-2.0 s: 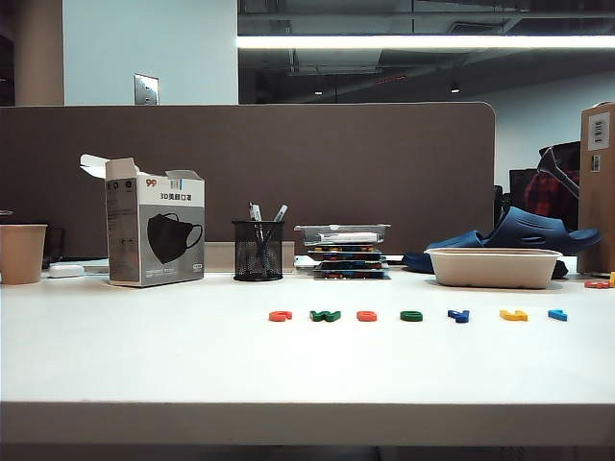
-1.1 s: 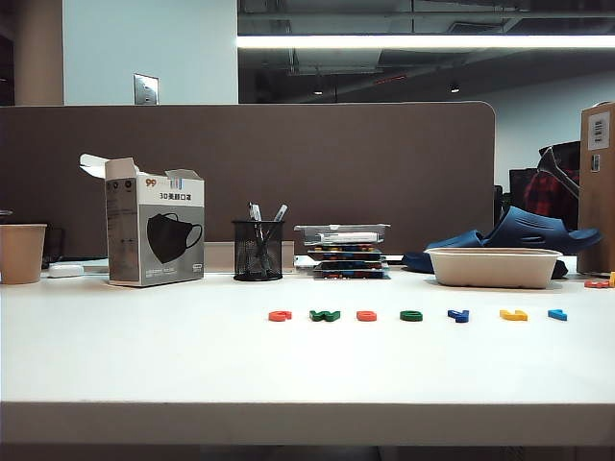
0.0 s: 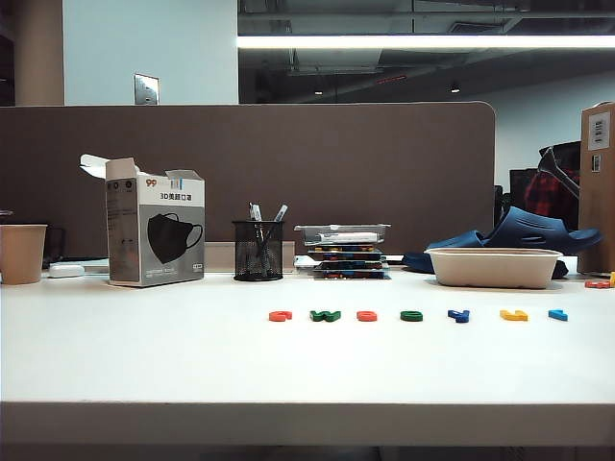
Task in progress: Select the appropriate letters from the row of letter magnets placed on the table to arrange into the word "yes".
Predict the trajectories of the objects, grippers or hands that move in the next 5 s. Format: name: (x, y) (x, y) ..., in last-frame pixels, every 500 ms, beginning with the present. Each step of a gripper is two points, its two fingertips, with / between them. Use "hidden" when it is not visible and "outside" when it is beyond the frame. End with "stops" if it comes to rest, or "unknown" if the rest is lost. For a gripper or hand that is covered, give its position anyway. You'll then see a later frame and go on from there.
robot's right gripper: outside outside outside outside outside outside outside outside outside (577, 51)/(578, 52) (506, 172)/(507, 172)

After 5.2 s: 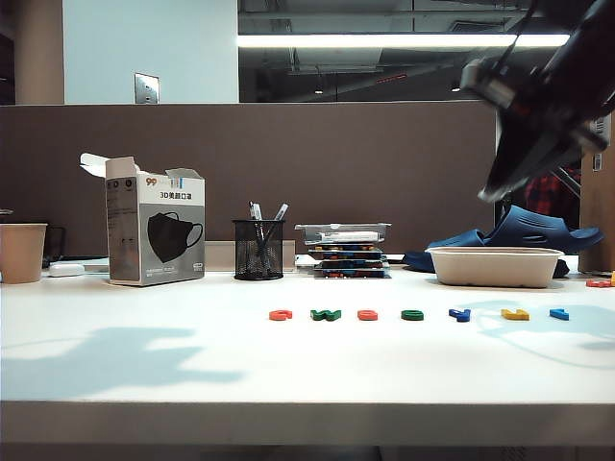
dark blue letter y magnet: (459, 316) (459, 316) (459, 316) (459, 316) (459, 316) (461, 316) (462, 315) (462, 315) (464, 316) (469, 317) (472, 317)
robot's right gripper: (489, 201)/(490, 201) (436, 249)/(452, 251) (445, 292)/(461, 289) (436, 313)/(450, 308) (438, 314)/(450, 309) (444, 319)/(454, 314) (441, 321)/(452, 317) (444, 322)/(456, 317) (447, 323)/(459, 320) (458, 324)/(460, 323) (457, 322)/(459, 322)

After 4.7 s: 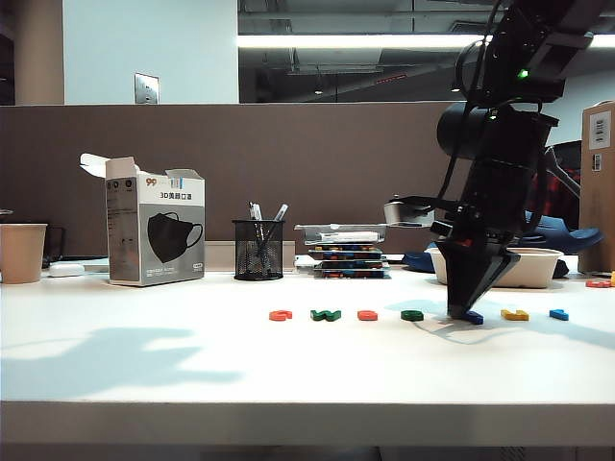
dark blue letter y magnet: (471, 317) (473, 317) (455, 248) (404, 233) (355, 240) (334, 298) (319, 318) (314, 334) (310, 339) stops
robot's right gripper: (458, 323)/(460, 323) (458, 318)/(460, 318) (441, 247)/(443, 247) (402, 230)/(405, 231) (340, 240)/(344, 240) (312, 305)/(315, 305) (303, 316)/(306, 316) (298, 330)/(301, 330) (293, 337)/(297, 337) (284, 337)/(308, 336) (276, 335)/(300, 335)

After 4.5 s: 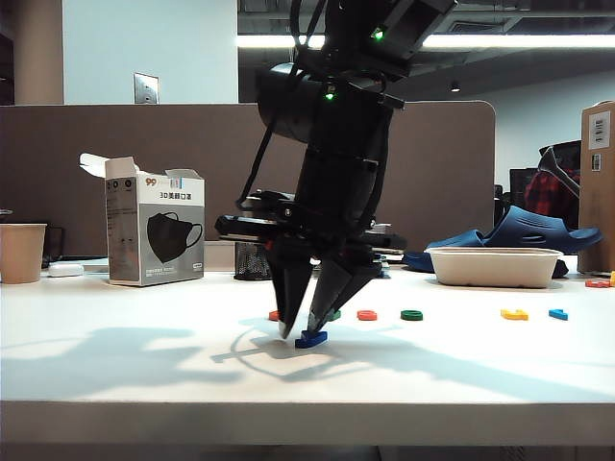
robot's right gripper: (284, 337)/(308, 336) (277, 336)/(300, 335) (307, 293)/(329, 294) (384, 277)/(426, 276) (397, 273)/(439, 274) (387, 277)/(427, 278) (388, 309)/(429, 309) (385, 319)/(426, 318) (396, 319)/(430, 319) (400, 319)/(425, 319) (403, 319)/(422, 319)

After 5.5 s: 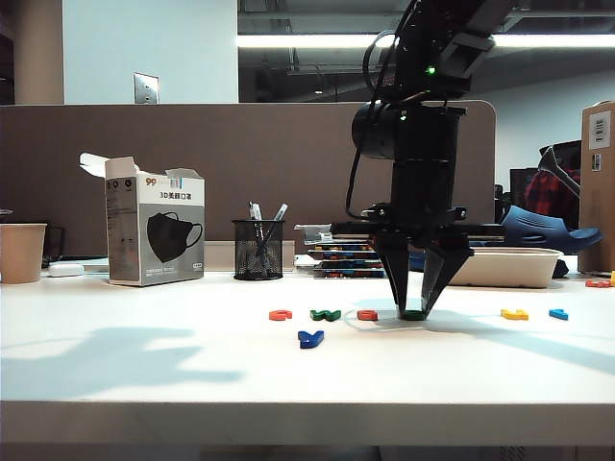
green letter e magnet: (413, 315) (410, 302) (413, 263) (415, 222) (389, 225) (373, 269) (369, 304) (359, 322) (357, 339) stops
robot's right gripper: (403, 318)/(422, 318) (401, 306)/(421, 306) (400, 263)/(421, 265) (404, 223)/(426, 226) (375, 224)/(399, 226) (356, 273)/(380, 275) (361, 318)/(385, 320) (342, 318)/(366, 321) (343, 342)/(368, 344) (340, 342)/(375, 345) (337, 341)/(379, 345)

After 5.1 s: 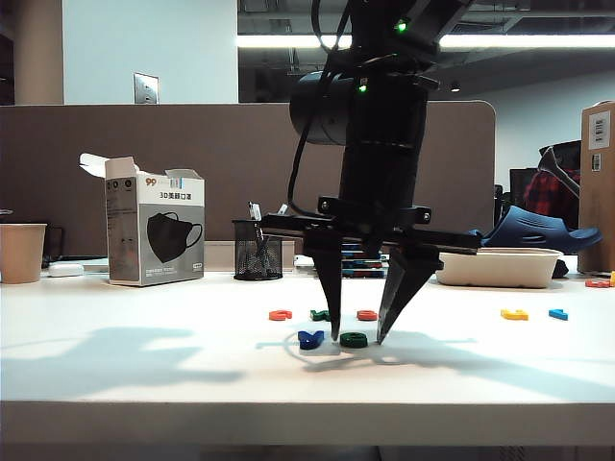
robot's right gripper: (337, 341)/(379, 345) (335, 340)/(382, 345) (342, 308)/(388, 314) (364, 258)/(407, 265) (343, 188)/(397, 200) (347, 218)/(397, 227) (346, 277)/(397, 282) (347, 303)/(396, 307) (347, 313)/(396, 316) (346, 316)/(395, 319) (346, 320)/(393, 320)

